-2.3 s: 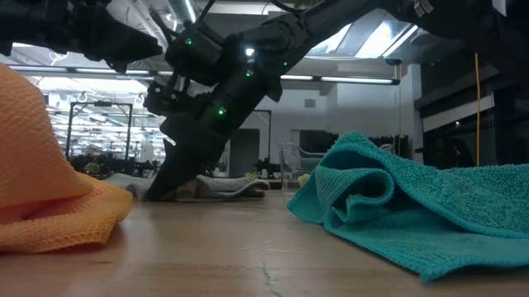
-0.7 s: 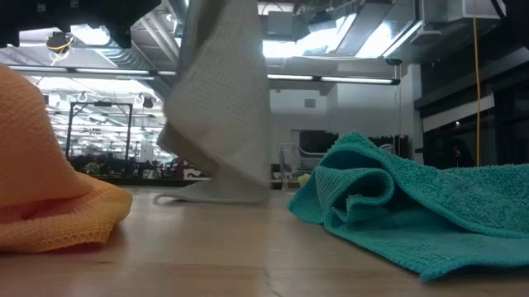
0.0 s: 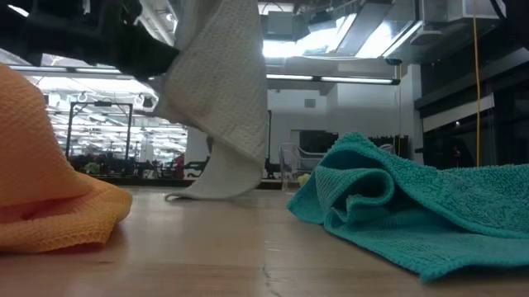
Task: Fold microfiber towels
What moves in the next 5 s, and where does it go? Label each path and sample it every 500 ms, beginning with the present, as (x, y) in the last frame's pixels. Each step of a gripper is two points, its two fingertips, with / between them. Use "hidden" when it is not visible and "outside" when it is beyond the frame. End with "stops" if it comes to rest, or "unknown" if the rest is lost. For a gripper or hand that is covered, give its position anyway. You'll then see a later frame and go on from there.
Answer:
light gray towel: (220, 81) (226, 79) (238, 79) (244, 79) (231, 73) (208, 79) (192, 92) (189, 98) (191, 101) (200, 88) (198, 78)
robot's left gripper: (191, 65)/(190, 60) (190, 84)/(190, 81) (186, 97)/(186, 95) (190, 86)/(190, 86) (169, 6)/(169, 6) (133, 3)/(133, 3) (123, 13)/(123, 13) (112, 20)/(112, 20) (107, 22)/(107, 22) stops
robot's right gripper: outside outside outside outside outside outside (232, 15)/(232, 15) (242, 35)/(242, 35) (243, 30)/(243, 30) outside outside

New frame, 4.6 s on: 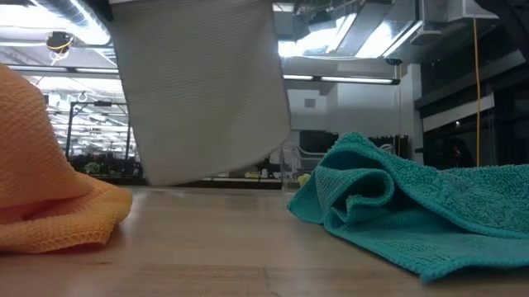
light gray towel: (203, 85) (197, 76) (181, 94) (174, 109) (158, 117) (165, 142) (172, 168) (184, 189) (186, 194) stops
robot's left gripper: (107, 22)/(107, 22) (104, 11)/(104, 11) (99, 24)/(99, 24) (86, 29)/(86, 29) (23, 62)/(23, 62) (81, 91)/(81, 91) (123, 107)/(123, 107) (129, 126)/(131, 127) (154, 115)/(157, 114) (248, 115)/(249, 112) (267, 160)/(270, 161)
robot's right gripper: outside outside (243, 15)/(243, 15) outside (210, 0)/(210, 1) (208, 61)/(208, 62) (255, 140)/(255, 140) (274, 160)/(277, 157) (310, 154)/(308, 150) (354, 143)/(343, 140) (328, 158)/(319, 151)

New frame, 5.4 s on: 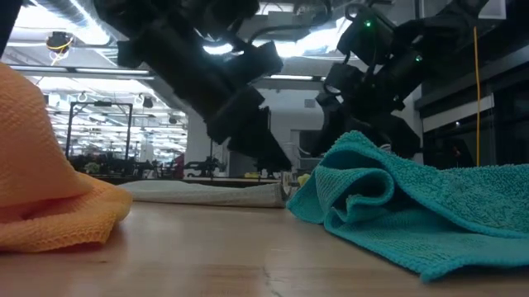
light gray towel: (186, 194) (186, 194) (186, 194) (186, 194) (205, 183) (222, 158) (200, 159) (186, 181) (180, 190) (177, 188) (200, 174)
robot's left gripper: (284, 163)/(288, 167) (276, 181)/(280, 188) (270, 190)/(275, 197) (277, 212)/(284, 223) (276, 204)/(277, 204) (266, 51)/(266, 51) (177, 105)/(177, 105) (137, 128)/(139, 132) (99, 98)/(102, 103) (112, 74)/(117, 76) (120, 71)/(125, 73)
robot's right gripper: (320, 164)/(311, 156) (302, 162)/(294, 153) (298, 201)/(283, 184) (300, 206)/(285, 190) (301, 196)/(300, 196) (287, 81)/(287, 81) (226, 101)/(226, 100) (219, 108)/(219, 99) (237, 127)/(228, 126) (195, 208)/(187, 192) (208, 215)/(207, 214)

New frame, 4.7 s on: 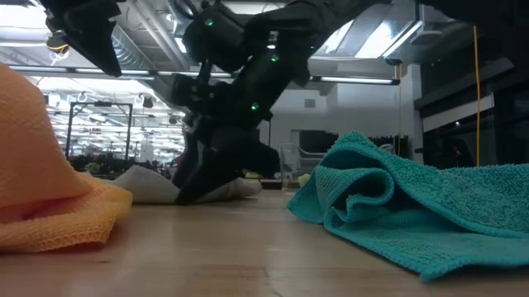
light gray towel: (175, 187) (216, 165) (266, 124) (313, 100) (332, 132) (335, 156) (337, 161) (336, 167) stops
robot's left gripper: (115, 74)/(120, 76) (134, 61)/(140, 63) (139, 62)/(146, 63) (138, 62)/(146, 63) (138, 62)/(146, 63) (138, 62)/(146, 63) (139, 62)/(146, 63) (139, 62)/(146, 63) (139, 62)/(146, 63) (139, 62)/(147, 62) (144, 61)/(152, 60)
robot's right gripper: (191, 219)/(183, 205) (232, 190)/(231, 190) (279, 70)/(279, 71) (314, 63)/(314, 63) (333, 102)/(333, 101) (327, 137)/(328, 136) (322, 113)/(324, 113) (328, 169)/(330, 169) (331, 130)/(334, 132) (378, 76)/(376, 89) (451, 110)/(426, 128)

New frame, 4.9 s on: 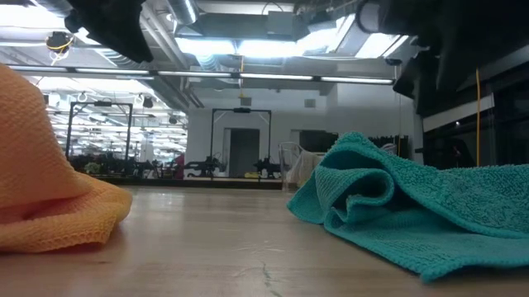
teal towel: (423, 208) (423, 208) (410, 206) (345, 181) (250, 128) (267, 130) (270, 130) (271, 132) (265, 139) (260, 147) (255, 145)
robot's left gripper: (143, 61)/(152, 61) (145, 59)/(154, 58) (147, 59)/(155, 58) (166, 65)/(172, 62) (228, 25)/(231, 17) (238, 27)/(238, 18) (245, 38)/(243, 28) (233, 69)/(232, 69) (239, 65)/(239, 65) (235, 33)/(235, 33) (227, 30)/(227, 30)
robot's right gripper: (444, 93)/(423, 115) (400, 143)/(372, 150) (366, 175)/(340, 173) (277, 44)/(277, 44) outside outside outside outside outside (291, 66)/(290, 66) (271, 129)/(270, 128)

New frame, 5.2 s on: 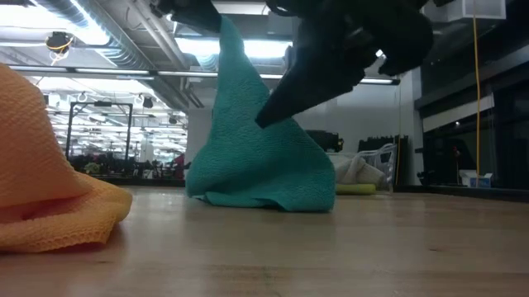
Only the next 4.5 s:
teal towel: (254, 144) (254, 144) (259, 138) (248, 137) (236, 137) (223, 138) (212, 138) (203, 135) (223, 133) (250, 137)
robot's right gripper: (259, 125)/(258, 124) (219, 97)/(224, 102) (276, 166)/(283, 150) (238, 162)/(248, 157) (223, 174)/(240, 169) (204, 162)/(225, 158) (203, 197)/(217, 191) (185, 196)/(186, 195) (234, 144)/(234, 144) (276, 171)/(274, 170)

